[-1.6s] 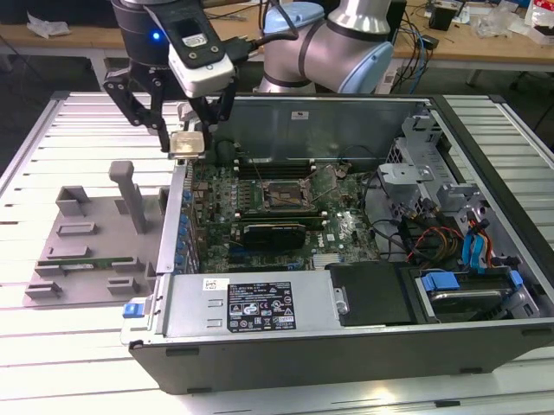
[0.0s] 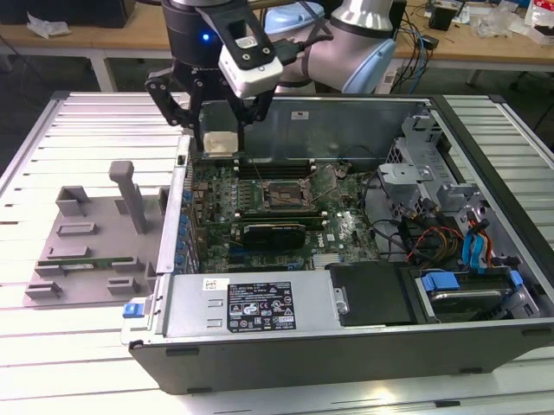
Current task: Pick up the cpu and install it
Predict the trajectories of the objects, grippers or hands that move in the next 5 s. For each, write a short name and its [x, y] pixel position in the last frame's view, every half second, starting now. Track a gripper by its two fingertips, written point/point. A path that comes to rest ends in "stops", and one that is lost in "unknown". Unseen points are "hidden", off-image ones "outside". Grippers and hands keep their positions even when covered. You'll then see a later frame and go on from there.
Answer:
silver CPU chip: [221, 144] [228, 147] [236, 150] [244, 154] [251, 157] [256, 161] [259, 166] [262, 168] [268, 169] [275, 169] [283, 169]
gripper: [241, 150]/[207, 152] [254, 150]/[220, 152] [263, 153]/[229, 155] [267, 157]/[235, 159] [270, 161]/[238, 163] [273, 166]/[242, 167] [276, 169]/[245, 171] [278, 172]/[247, 173] [279, 176]/[249, 178] [284, 175]/[254, 177] [298, 174]/[269, 175]

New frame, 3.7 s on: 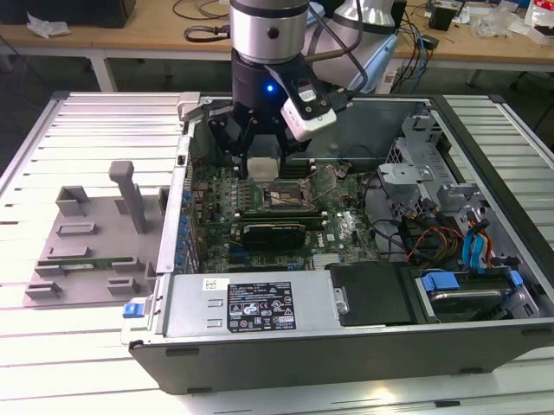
silver CPU chip: [263, 169] [271, 169] [278, 169] [286, 169] [289, 170] stops
gripper: [278, 173]/[248, 175] [279, 176]/[250, 178] [289, 175]/[260, 176] [300, 174]/[271, 175] [303, 175]/[275, 176] [305, 176]/[276, 178] [304, 173]/[277, 175] stops

